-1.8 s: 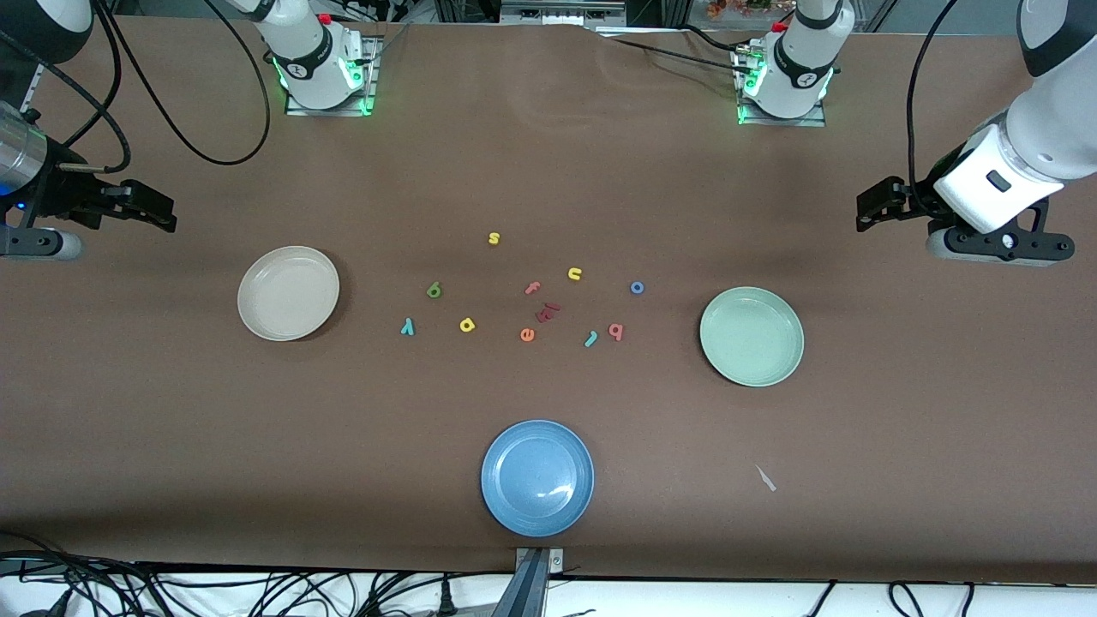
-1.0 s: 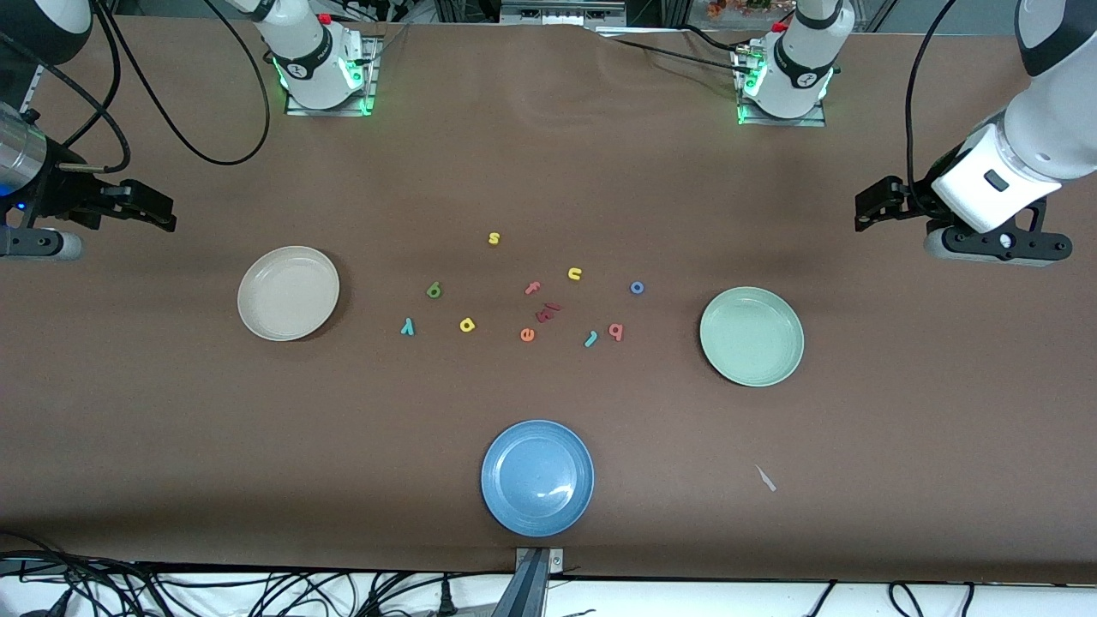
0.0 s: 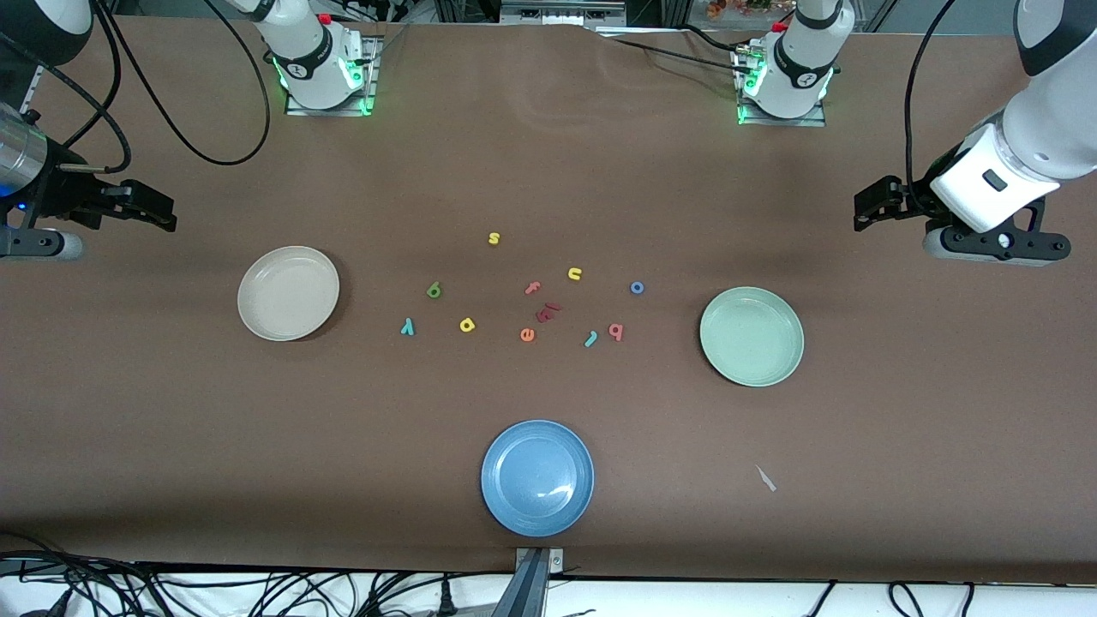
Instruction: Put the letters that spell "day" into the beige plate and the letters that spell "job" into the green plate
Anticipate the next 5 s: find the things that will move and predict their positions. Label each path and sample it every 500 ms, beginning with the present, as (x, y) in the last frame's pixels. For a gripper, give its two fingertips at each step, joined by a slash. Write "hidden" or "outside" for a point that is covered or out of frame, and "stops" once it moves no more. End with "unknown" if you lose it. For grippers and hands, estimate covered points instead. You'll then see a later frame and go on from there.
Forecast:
robot's left gripper: (858, 224)/(923, 229) (858, 224)/(923, 229) (858, 224)/(923, 229) (858, 224)/(923, 229) (858, 223)/(923, 229) (856, 223)/(922, 229) (856, 223)/(922, 229) (856, 223)/(921, 229) (842, 225)/(906, 232) (785, 229)/(846, 241) (710, 250)/(767, 259)
robot's right gripper: (103, 223)/(172, 226) (104, 222)/(172, 225) (104, 222)/(172, 224) (104, 222)/(173, 224) (104, 222)/(173, 224) (104, 222)/(173, 224) (104, 222)/(173, 224) (105, 221)/(173, 223) (122, 224)/(188, 225) (201, 234)/(263, 233) (267, 268)/(323, 267)

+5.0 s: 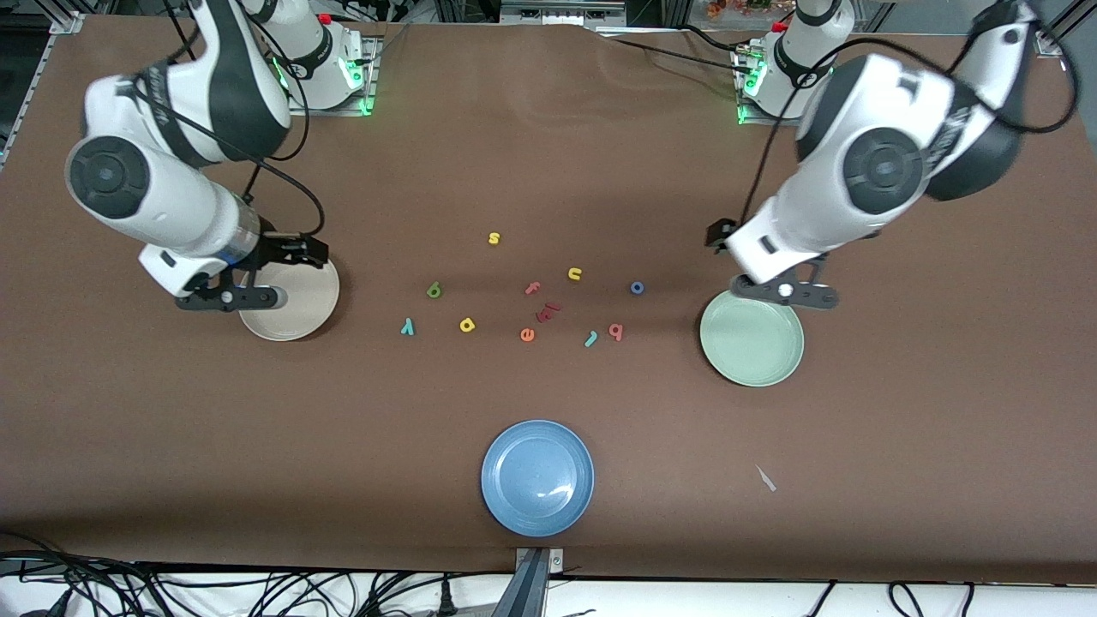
teal letter y: (408, 327) (408, 327) (408, 327) (408, 327) (408, 327) (408, 327) (408, 327) (406, 328) (401, 329) (349, 306) (317, 296)
red letter b: (615, 331) (615, 331) hidden hidden hidden hidden hidden hidden hidden (747, 339) (747, 339)
robot's left gripper: (719, 248)/(777, 257) (644, 285)/(696, 290) (609, 315)/(655, 323) (602, 322)/(632, 328) (603, 326)/(627, 330) (616, 328)/(628, 330) (709, 334)/(722, 336) (738, 332)/(751, 335) (721, 327)/(764, 334) (657, 295)/(705, 294) (628, 287)/(671, 280)
robot's right gripper: (262, 265)/(318, 264) (348, 301)/(397, 300) (378, 320)/(423, 322) (383, 326)/(423, 329) (389, 325)/(422, 328) (395, 326)/(415, 328) (401, 327)/(410, 328) (402, 328)/(410, 329) (397, 324)/(405, 325) (350, 300)/(357, 301) (297, 286)/(304, 285)

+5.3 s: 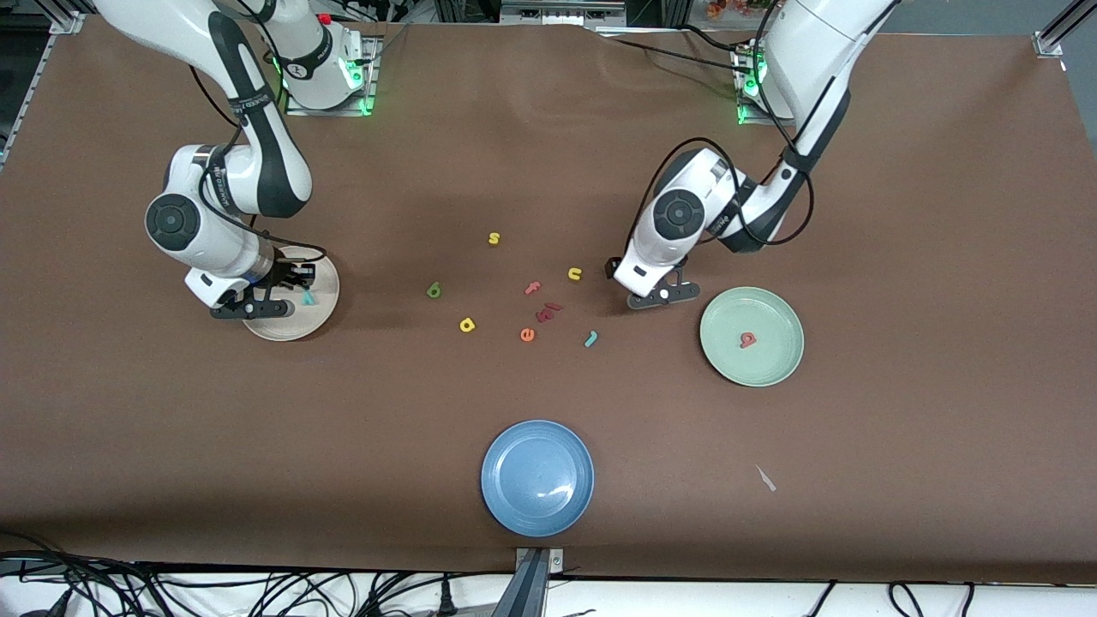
green letter d: (434, 290) (434, 290) (434, 290) hidden hidden hidden hidden hidden hidden (288, 300) hidden
robot's left gripper: (619, 274)/(660, 267) (621, 281)/(654, 276) (626, 285)/(648, 282) (631, 286)/(642, 284) (663, 295)/(675, 294) (722, 311)/(735, 311) (718, 308)/(741, 310) (681, 315)/(729, 320) (619, 316)/(666, 324) (579, 315)/(624, 326) (579, 324)/(616, 340)
robot's right gripper: (292, 286)/(305, 286) (334, 280)/(374, 288) (392, 286)/(427, 306) (420, 288)/(452, 307) (426, 293)/(448, 305) (432, 295)/(443, 301) (433, 293)/(444, 298) (367, 303)/(380, 307) (300, 299)/(313, 300) (282, 294)/(319, 296) (347, 304)/(392, 309)

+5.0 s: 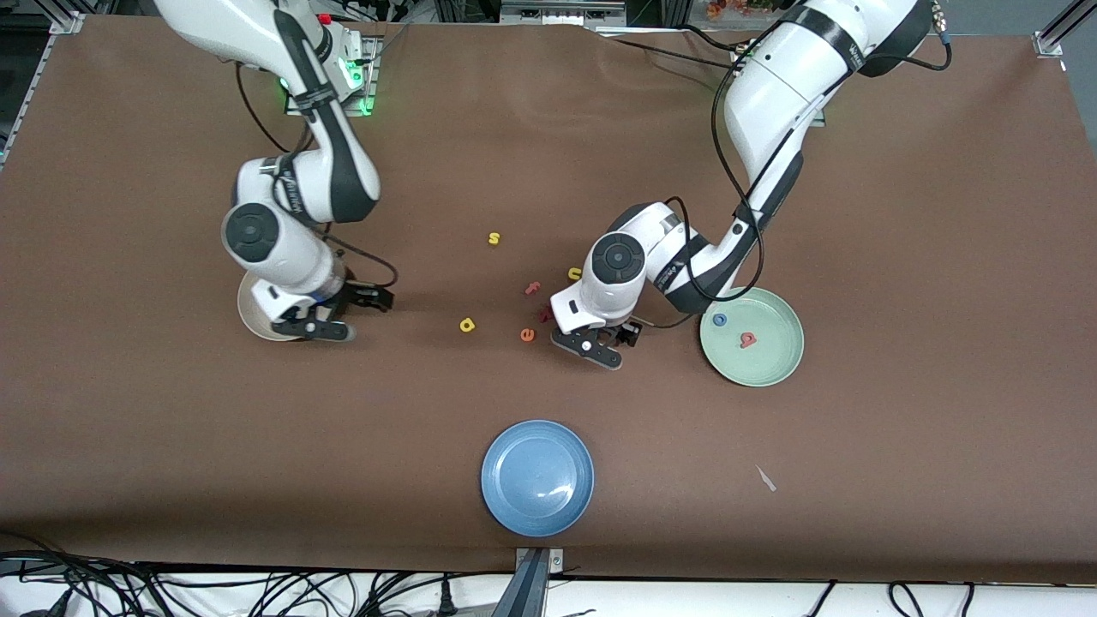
robot's left gripper: (579, 323)/(616, 339) (578, 327)/(607, 341) (593, 342)/(598, 344) (674, 353)/(680, 355) (731, 331)/(737, 332) (744, 307)/(749, 309) (747, 303)/(767, 309) (767, 307)/(819, 319) (786, 311)/(847, 322) (892, 276)/(963, 277) (886, 215)/(953, 218)
robot's right gripper: (340, 303)/(385, 308) (393, 317)/(439, 317) (422, 324)/(466, 314) (428, 331)/(467, 318) (436, 330)/(473, 317) (443, 327)/(474, 316) (449, 326)/(476, 317) (452, 329)/(477, 320) (456, 331)/(475, 325) (447, 331)/(460, 327) (366, 315)/(380, 313)

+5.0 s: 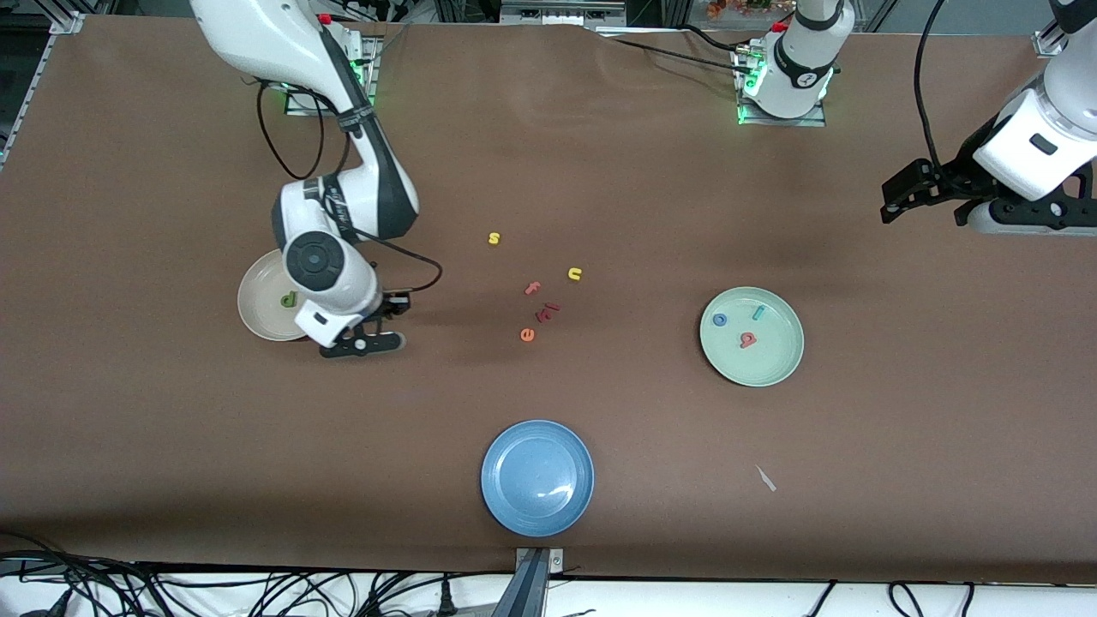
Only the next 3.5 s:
yellow letter a: hidden (330, 312) (307, 320) hidden (302, 320) stops
robot's right gripper: (372, 317)/(386, 315) (314, 298)/(328, 299) (281, 298)/(317, 300) (287, 280)/(338, 284) (302, 261)/(355, 264) (198, 233)/(257, 240) (133, 188)/(198, 199) (111, 182)/(177, 191)

